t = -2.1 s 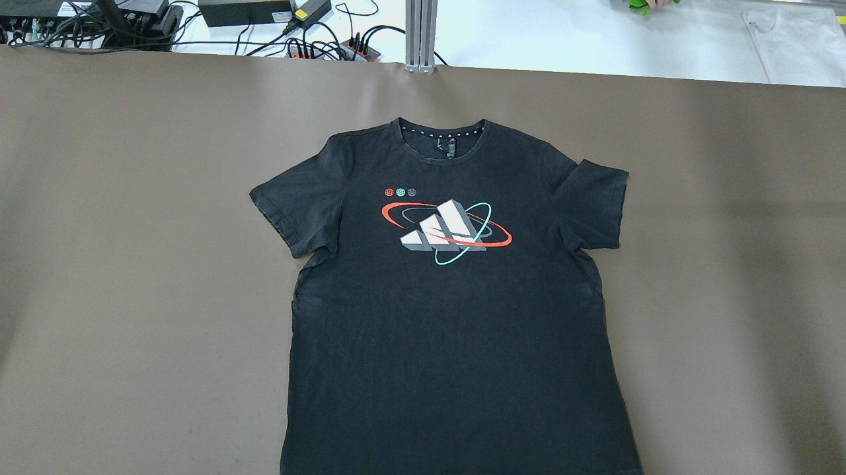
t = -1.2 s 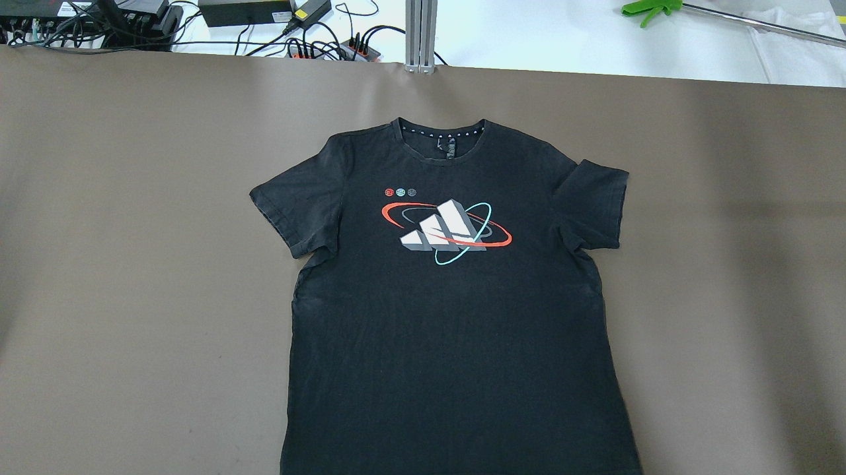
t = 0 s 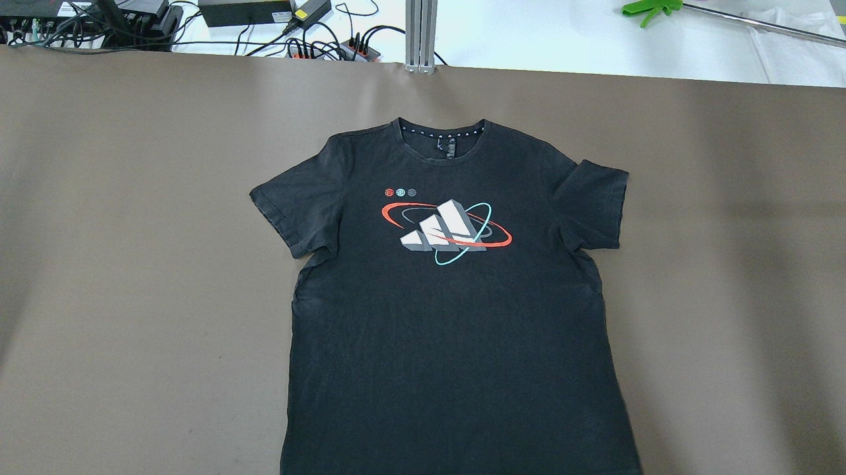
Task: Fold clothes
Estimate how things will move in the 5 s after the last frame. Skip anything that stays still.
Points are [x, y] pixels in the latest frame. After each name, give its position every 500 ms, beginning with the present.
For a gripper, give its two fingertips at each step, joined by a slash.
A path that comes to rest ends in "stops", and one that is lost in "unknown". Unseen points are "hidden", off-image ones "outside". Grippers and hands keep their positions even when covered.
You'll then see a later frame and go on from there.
robot's left gripper: outside outside outside/[18, 127] [90, 134]/[132, 130] [162, 138]/[202, 129] [170, 138]/[210, 128] stops
robot's right gripper: outside outside [814, 180]/outside [760, 187]/[805, 178] [684, 185]/[725, 180] [648, 178]/[688, 174] [625, 182]/[665, 181] [611, 191]/[650, 191] [604, 199]/[642, 200] [600, 206]/[633, 205] [608, 203]/[612, 203]

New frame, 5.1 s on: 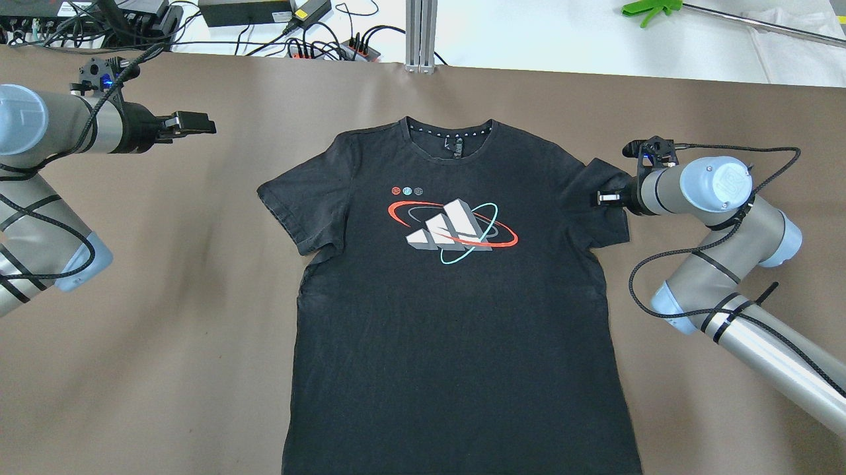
robot's left gripper: [173, 137]/[213, 127] [171, 137]/[211, 127] [169, 139]/[210, 129] [167, 138]/[207, 129] [171, 140]/[211, 131] [176, 142]/[216, 134] [214, 177]/[255, 168] [247, 200]/[294, 194] [257, 205]/[302, 201] [254, 208]/[298, 206] [252, 210]/[295, 208]
robot's right gripper: [606, 202]/[611, 202] [586, 188]/[591, 187] [540, 187]/[545, 187] [520, 195]/[525, 195] [506, 196]/[533, 194] [499, 194]/[539, 191] [509, 185]/[550, 183] [516, 187]/[558, 186] stops

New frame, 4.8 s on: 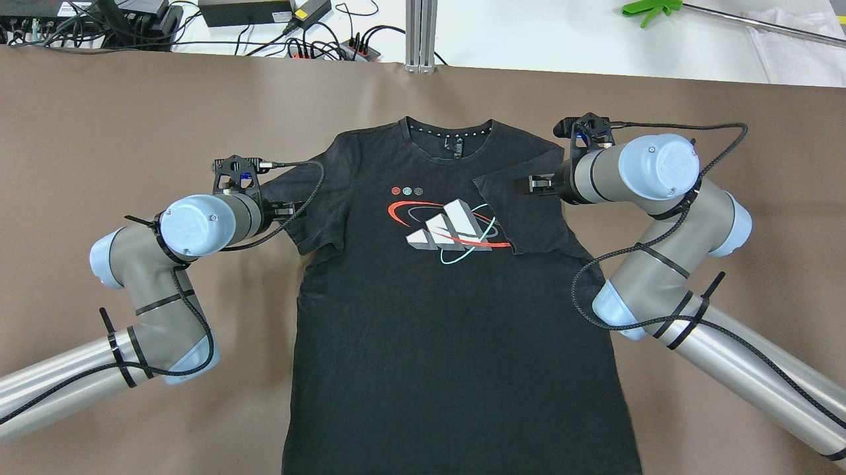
robot's left gripper: [252, 210]/[295, 207] [251, 210]/[295, 208] [262, 212]/[302, 211] [278, 211]/[293, 211] [297, 203]/[298, 202] [330, 182]/[332, 182] [359, 186]/[360, 186] [376, 200]/[378, 199] [382, 200]/[383, 200] [385, 195]/[386, 195] [389, 188]/[390, 188]

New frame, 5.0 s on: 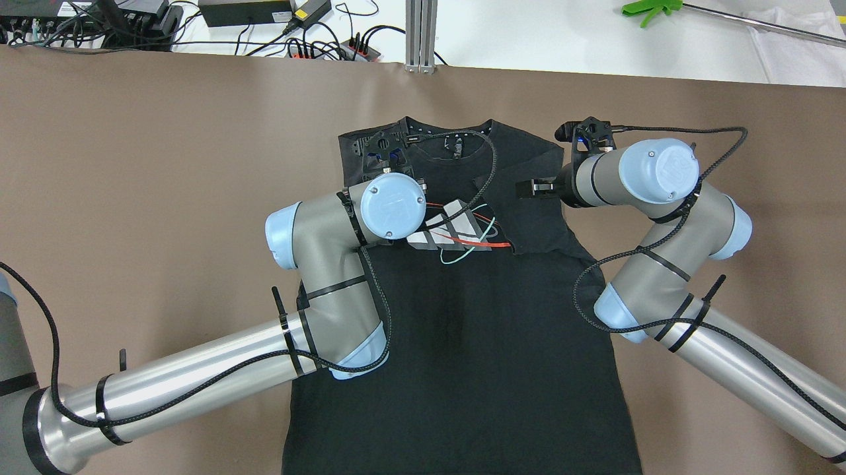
robot's left gripper: [388, 188]/[390, 188] [386, 186]/[391, 185] [368, 186]/[409, 180] [366, 187]/[409, 180] [376, 187]/[396, 184] [381, 181]/[392, 179] [397, 176]/[398, 176] [407, 174]/[408, 174] [403, 177]/[430, 170] [407, 173]/[450, 160] [332, 210]/[379, 195]
robot's right gripper: [523, 192]/[564, 190] [523, 192]/[564, 190] [522, 191]/[563, 190] [521, 191]/[562, 190] [519, 190]/[561, 189] [520, 191]/[561, 190] [524, 193]/[565, 192] [528, 196]/[569, 195] [529, 197]/[570, 196] [524, 196]/[565, 195] [527, 218]/[568, 218]

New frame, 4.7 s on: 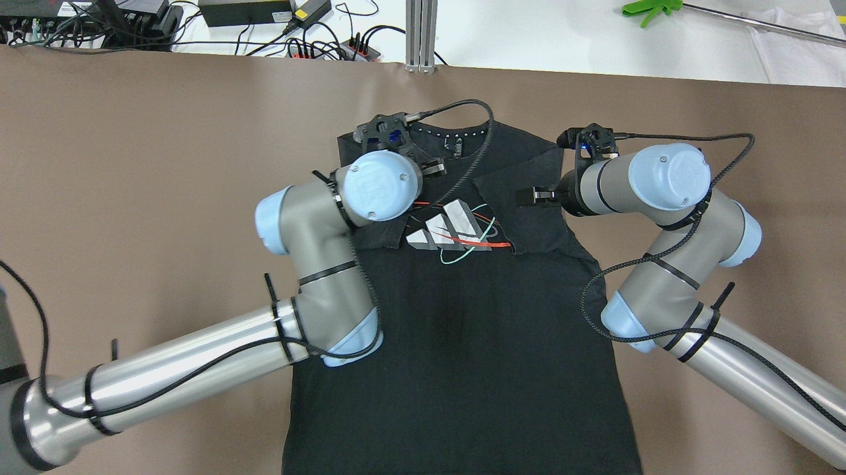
robot's left gripper: [388, 183]/[433, 169] [294, 228]/[342, 211] [300, 264]/[346, 243] [299, 278]/[345, 256] [298, 282]/[345, 261] [294, 280]/[341, 259] [292, 280]/[339, 260] [288, 281]/[335, 261] [289, 282]/[336, 261] [302, 344]/[352, 328] [288, 416]/[337, 405]
robot's right gripper: [521, 201]/[562, 200] [540, 240]/[581, 240] [584, 283]/[623, 288] [616, 336]/[650, 344] [609, 399]/[644, 404] [618, 441]/[654, 444] [615, 463]/[651, 464] [610, 472]/[639, 472] [620, 474]/[621, 474] [619, 474]/[620, 474] [618, 465]/[619, 465]

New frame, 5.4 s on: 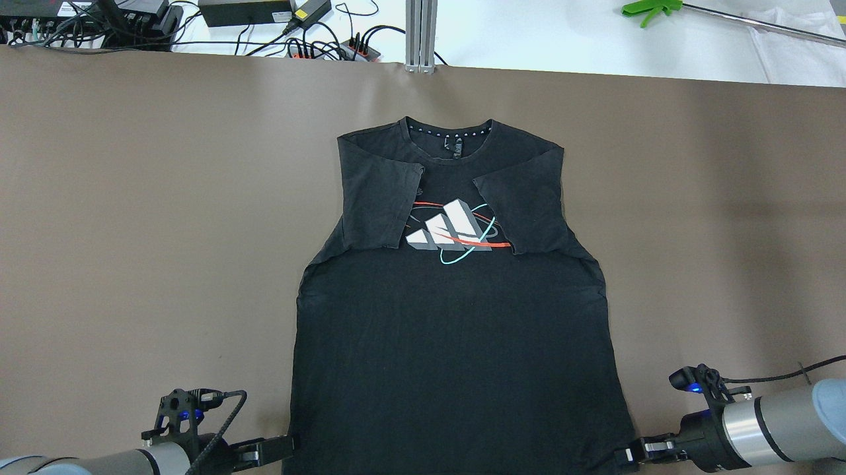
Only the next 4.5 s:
black printed T-shirt: [456, 314] [456, 314] [456, 314] [456, 314] [456, 314] [451, 317] [443, 328] [445, 343] [444, 350] [448, 338]
robot's left gripper: [255, 445]/[299, 438] [266, 470]/[309, 464] outside/[312, 470] outside outside [284, 458]/[286, 458] [232, 450]/[233, 450] outside outside [268, 421]/[270, 421]
robot's right gripper: [618, 457]/[619, 458] [618, 455]/[619, 455] [617, 455]/[618, 455] [616, 454]/[617, 454] [614, 453]/[615, 453] [611, 446]/[612, 446] [642, 463]/[643, 463] outside [658, 469]/[659, 469] [637, 377]/[638, 377]

